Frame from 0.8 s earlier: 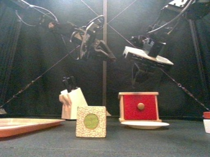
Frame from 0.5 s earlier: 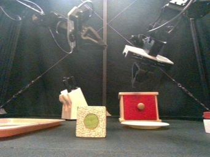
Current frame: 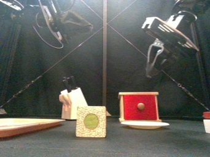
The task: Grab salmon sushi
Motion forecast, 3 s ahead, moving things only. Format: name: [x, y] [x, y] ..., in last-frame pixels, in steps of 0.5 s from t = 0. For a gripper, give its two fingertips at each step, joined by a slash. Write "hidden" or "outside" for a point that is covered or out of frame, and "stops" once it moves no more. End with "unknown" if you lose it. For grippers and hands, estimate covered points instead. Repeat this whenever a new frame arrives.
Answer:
left gripper: [92, 27]/[91, 30] [91, 28]/[90, 31] [93, 34]/[92, 37] [93, 35]/[92, 38] [92, 36]/[91, 38] stops
right gripper: [148, 77]/[152, 76] [174, 88]/[180, 85] [185, 89]/[194, 85] [193, 89]/[204, 90] [203, 97]/[209, 99] outside outside

